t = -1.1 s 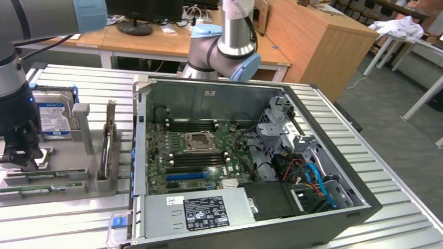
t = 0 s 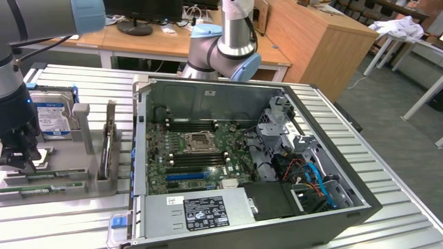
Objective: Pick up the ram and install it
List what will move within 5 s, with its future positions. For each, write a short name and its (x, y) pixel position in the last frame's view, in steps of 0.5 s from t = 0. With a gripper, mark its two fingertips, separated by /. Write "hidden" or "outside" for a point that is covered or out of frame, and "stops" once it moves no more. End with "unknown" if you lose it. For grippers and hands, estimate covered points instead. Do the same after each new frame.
gripper: (35, 160)/(30, 171) (35, 160)/(30, 172) (35, 162)/(31, 173) (35, 162)/(31, 173) (35, 163)/(31, 174) (34, 164)/(29, 176) (33, 167)/(28, 178) stops

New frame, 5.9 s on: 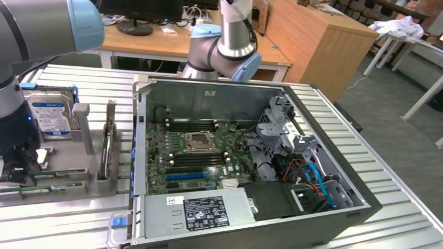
gripper: (35, 172)/(30, 184) (36, 173)/(31, 185) (36, 174)/(31, 185) (36, 174)/(32, 185) (37, 174)/(33, 186) (38, 174)/(34, 186) (40, 174)/(35, 186) (41, 174)/(36, 186) (42, 174)/(38, 186) (44, 174)/(40, 186) (46, 174)/(42, 186)

